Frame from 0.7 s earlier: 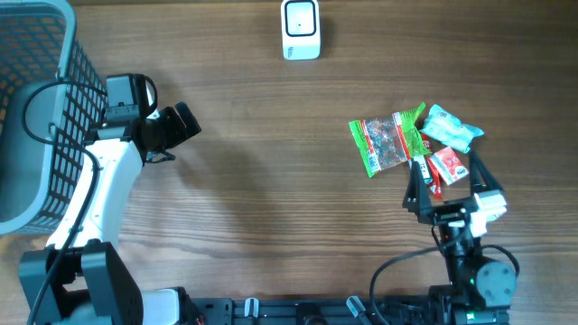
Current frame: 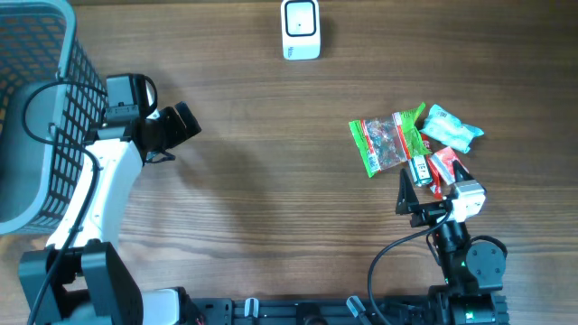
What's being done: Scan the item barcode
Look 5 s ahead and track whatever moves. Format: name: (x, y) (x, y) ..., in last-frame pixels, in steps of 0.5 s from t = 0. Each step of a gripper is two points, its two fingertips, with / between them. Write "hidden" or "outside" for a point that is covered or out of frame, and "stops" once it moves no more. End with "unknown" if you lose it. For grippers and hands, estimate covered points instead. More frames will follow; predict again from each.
robot's left gripper: (158, 143)/(195, 122) (158, 143)/(195, 122) (133, 120)/(175, 99) (98, 148)/(150, 132) (97, 187)/(152, 185) (112, 160)/(164, 166) (149, 176)/(189, 168) (144, 173)/(193, 172) stops

